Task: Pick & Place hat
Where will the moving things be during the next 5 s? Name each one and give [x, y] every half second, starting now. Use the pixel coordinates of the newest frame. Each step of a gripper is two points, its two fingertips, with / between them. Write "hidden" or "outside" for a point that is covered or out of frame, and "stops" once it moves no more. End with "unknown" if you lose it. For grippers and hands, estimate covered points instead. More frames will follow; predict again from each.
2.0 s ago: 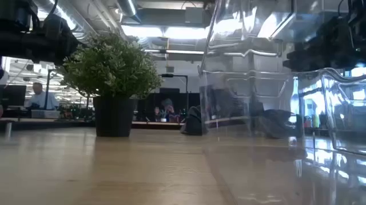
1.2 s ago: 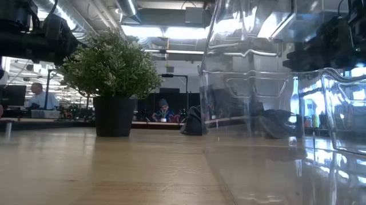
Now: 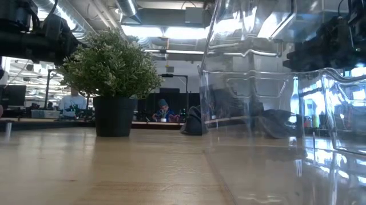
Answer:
robot's right gripper: [270, 52]/[267, 59] [270, 52]/[267, 59] [270, 52]/[267, 59] [270, 52]/[267, 59] [270, 52]/[267, 59] [270, 52]/[267, 59] [269, 34]/[267, 46] [258, 20]/[261, 32] [248, 80]/[257, 84] [257, 111]/[268, 111] [257, 128]/[264, 127]

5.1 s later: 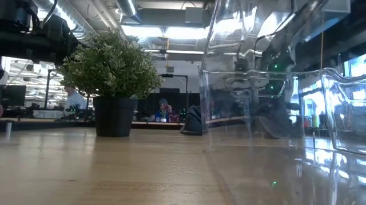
dark gray baseball cap: [271, 121] [268, 109] [273, 82] [292, 37] [322, 17] [350, 11] [351, 31] [351, 51] [351, 59] stops
black baseball cap: [215, 120] [221, 121] [225, 122] stops
robot's right gripper: [258, 129]/[263, 128] [264, 111]/[265, 111] [257, 62]/[257, 62] outside outside outside outside outside/[357, 0] outside outside [229, 61]/[238, 65]

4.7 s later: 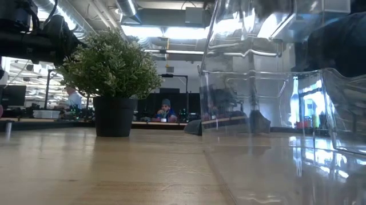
black baseball cap: [228, 122] [228, 122] [228, 122] [228, 122] [228, 122] [228, 122] [228, 122] [224, 119] [220, 110] [228, 68] [226, 13]
robot's right gripper: [233, 15]/[237, 21] [216, 76]/[225, 81] [218, 102]/[228, 108] [221, 122]/[231, 127] [222, 122]/[230, 128] [222, 121]/[230, 127] [226, 125]/[232, 129] [227, 127]/[228, 128] [218, 96]/[218, 96] [222, 36]/[222, 36] outside

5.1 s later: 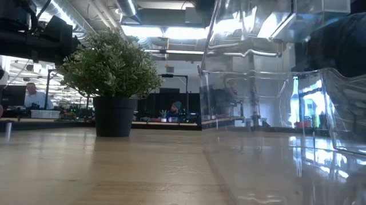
dark gray baseball cap: [351, 59] [351, 59] [351, 59] [351, 60] [351, 62] [351, 64] [351, 66] stops
black baseball cap: [224, 2] [339, 0] hidden hidden [359, 21] [358, 25] [356, 30] stops
robot's left gripper: [98, 60]/[100, 56] [99, 59]/[101, 55] [99, 59]/[101, 55] [100, 59]/[101, 54] [101, 60]/[101, 55] [102, 66]/[103, 62] [102, 68]/[103, 63] [103, 63]/[104, 57] [99, 19]/[93, 7] [40, 13]/outside outside

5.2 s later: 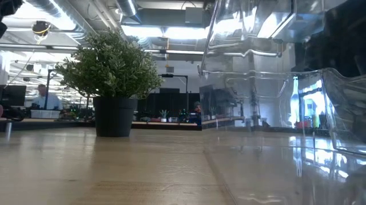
maroon baseball cap: [0, 112] [0, 112] [0, 117] [1, 118] [1, 118] [22, 82] [102, 24] [169, 2] [207, 2] [219, 8] [225, 14]

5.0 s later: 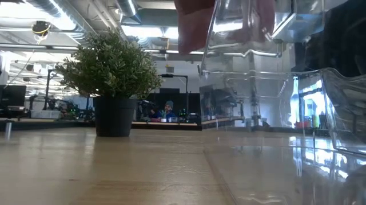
dark gray baseball cap: [351, 67] [351, 67] [351, 67] [353, 68] [355, 68] [355, 69] [355, 70] [353, 73] [349, 79] stops
black baseball cap: [356, 31] [356, 31] [357, 32] [359, 36] [359, 38] [359, 38] [359, 38] [358, 39] [355, 43] stops
maroon baseball cap: [225, 14] [253, 6] [275, 12] [270, 45] [267, 44] [263, 39] [268, 55] [267, 67] [256, 74] stops
clear plastic bin: [297, 97] [297, 97] [297, 97] [297, 97] [296, 97] [293, 97] [291, 98] [287, 98] [281, 100] stops
robot's right gripper: outside outside outside outside outside outside outside [229, 9]/[229, 8] [222, 10]/[221, 9] [224, 12]/[220, 7] outside

